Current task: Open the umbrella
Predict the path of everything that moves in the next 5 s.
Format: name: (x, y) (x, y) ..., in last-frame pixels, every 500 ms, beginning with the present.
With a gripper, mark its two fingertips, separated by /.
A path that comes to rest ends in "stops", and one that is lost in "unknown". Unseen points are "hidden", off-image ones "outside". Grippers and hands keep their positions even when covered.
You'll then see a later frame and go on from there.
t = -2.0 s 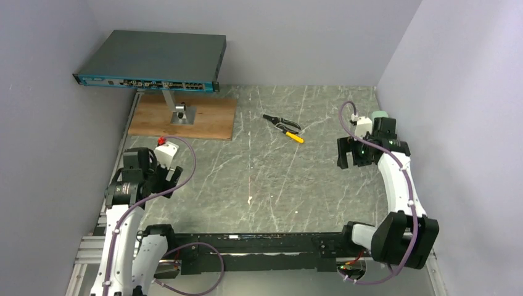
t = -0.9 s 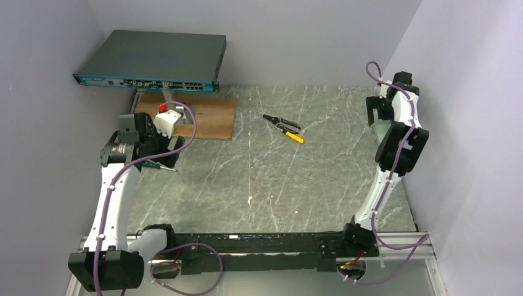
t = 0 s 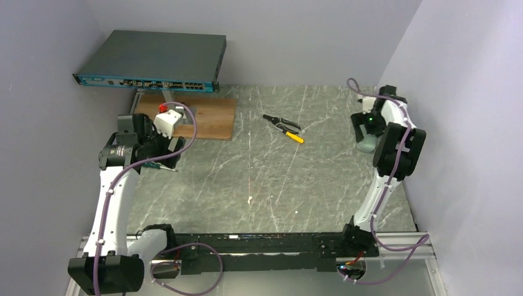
mint green zippered case: (372, 137) (312, 159) (317, 153) (306, 159) (287, 167) (287, 167) (276, 173) (262, 178) (260, 179) (266, 177) (277, 175)
robot's left gripper: (158, 144)/(180, 156) (162, 147)/(183, 161) (167, 149)/(187, 163) (166, 149)/(188, 161) (181, 148)/(199, 160) (190, 159)/(205, 173) (191, 158)/(205, 171) (206, 170)/(214, 187) (209, 173)/(215, 189) (228, 175)/(230, 187) (249, 175)/(252, 180)
robot's right gripper: (356, 141)/(374, 137) (329, 157)/(343, 149) (331, 144)/(340, 140) (318, 166)/(325, 161) (296, 173)/(302, 163) (309, 158)/(315, 150) (286, 188)/(289, 179) (283, 177)/(287, 158) (268, 188)/(265, 167) (277, 185)/(278, 170) (288, 182)/(293, 169)

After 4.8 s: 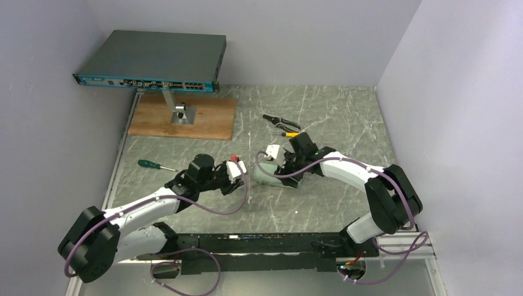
mint green zippered case: (276, 176) (279, 174) (281, 173) (283, 173) (285, 172) (285, 172) (286, 172) (287, 171) (286, 171) (286, 173) (280, 172)
robot's left gripper: (243, 176)/(246, 182) (251, 178)/(253, 181) (264, 179)/(265, 181) (265, 177)/(265, 178) (258, 169)/(258, 169) (255, 169)/(258, 172) (261, 169)/(266, 174) (265, 167)/(265, 167) (259, 162)/(259, 162) (259, 170)/(259, 170) (260, 181)/(260, 181)
robot's right gripper: (284, 184)/(288, 170) (288, 183)/(293, 170) (288, 182)/(293, 170) (287, 181)/(292, 170) (287, 181)/(293, 170) (287, 181)/(293, 170) (287, 180)/(293, 170) (288, 179)/(295, 170) (289, 181)/(294, 171) (293, 181)/(293, 168) (293, 176)/(285, 161)

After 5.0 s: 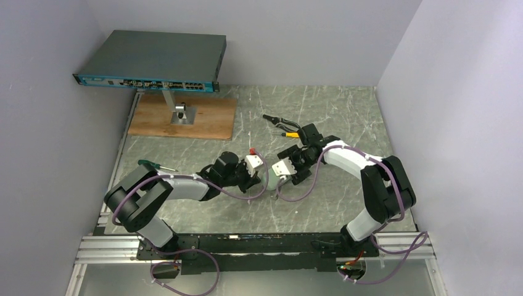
robot's left gripper: (260, 181)/(260, 181) (263, 184)/(263, 184) (273, 187)/(273, 187) (275, 187)/(275, 187) (265, 170)/(265, 170) (267, 184)/(272, 196) (273, 187)/(274, 190) (269, 187)/(269, 187) (269, 177)/(269, 177) (262, 163)/(262, 163) (266, 180)/(266, 180)
robot's right gripper: (293, 176)/(284, 160) (300, 147)/(316, 137) (288, 165)/(304, 171) (287, 168)/(289, 169) (286, 171)/(286, 171) (288, 169)/(289, 170) (288, 169)/(289, 170) (289, 169)/(290, 170) (288, 175)/(289, 175) (286, 174)/(287, 174) (299, 163)/(313, 158)

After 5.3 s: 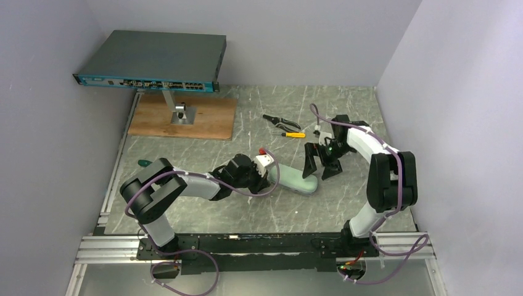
mint green zippered case: (293, 179) (294, 176) (295, 172) (295, 171) (295, 170) (294, 170) (291, 171) (289, 173) (288, 176) (290, 183) (288, 195)
robot's left gripper: (270, 185)/(270, 185) (270, 183)/(270, 183) (258, 170)/(258, 170) (259, 169)/(265, 181) (267, 172)/(271, 182) (272, 174)/(272, 174) (267, 177)/(267, 177) (261, 174)/(261, 174) (262, 169)/(262, 169) (264, 182)/(264, 182) (268, 193)/(268, 193)
robot's right gripper: (303, 176)/(321, 178) (303, 185)/(310, 189) (311, 181)/(311, 181) (312, 176)/(312, 176) (311, 177)/(312, 177) (311, 177)/(312, 177) (308, 178)/(309, 179) (306, 178)/(307, 178) (305, 180)/(305, 180) (307, 183)/(307, 183) (308, 192)/(308, 192)

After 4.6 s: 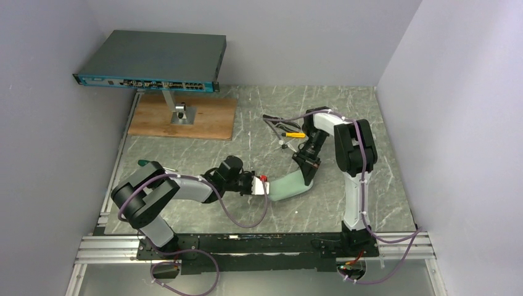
mint green zippered case: (290, 186) (288, 198) (283, 197) (286, 182) (290, 167) (288, 165) (288, 165) (289, 164) stops
robot's left gripper: (265, 185)/(265, 185) (271, 193)/(271, 193) (278, 183)/(278, 183) (261, 154)/(267, 176) (228, 134)/(243, 153) (203, 142)/(217, 165) (198, 146)/(210, 169) (196, 143)/(210, 166) (198, 142)/(211, 165) stops
robot's right gripper: (307, 185)/(307, 185) (306, 194)/(306, 194) (299, 192)/(299, 192) (304, 186)/(304, 186) (301, 168)/(309, 174) (312, 161)/(315, 158) (289, 179)/(291, 174) (289, 172)/(295, 161) (290, 165)/(298, 149) (288, 176)/(294, 162) (292, 166)/(292, 165)

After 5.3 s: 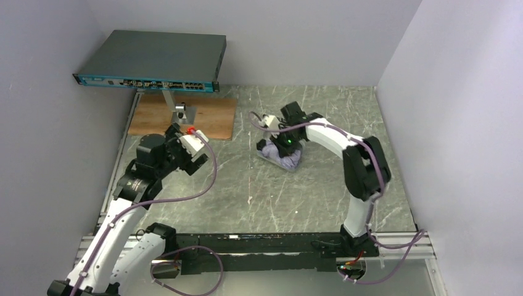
mint green zippered case: (280, 151) (244, 107) stops
lavender folding umbrella: (279, 153) (267, 87) (278, 100) (277, 162) (272, 154) (260, 169) (261, 169) (260, 175) (260, 170) (258, 162) (250, 161)
robot's left gripper: (184, 134)/(202, 154) (169, 132)/(191, 148) (182, 132)/(200, 155) (197, 142)/(207, 171) (218, 146)/(221, 171) (226, 147)/(226, 162) (219, 157)/(219, 167) (227, 156)/(225, 175) (230, 171)/(230, 171) (194, 142)/(194, 142) (170, 134)/(170, 134)
robot's right gripper: (281, 155)/(281, 155) (268, 92)/(268, 92) (282, 105)/(282, 105) (287, 167)/(287, 166) (278, 158)/(278, 157) (266, 172)/(265, 171) (269, 170)/(269, 169) (267, 176)/(267, 175) (268, 175)/(267, 174) (298, 173)/(298, 172) (304, 177)/(304, 176)

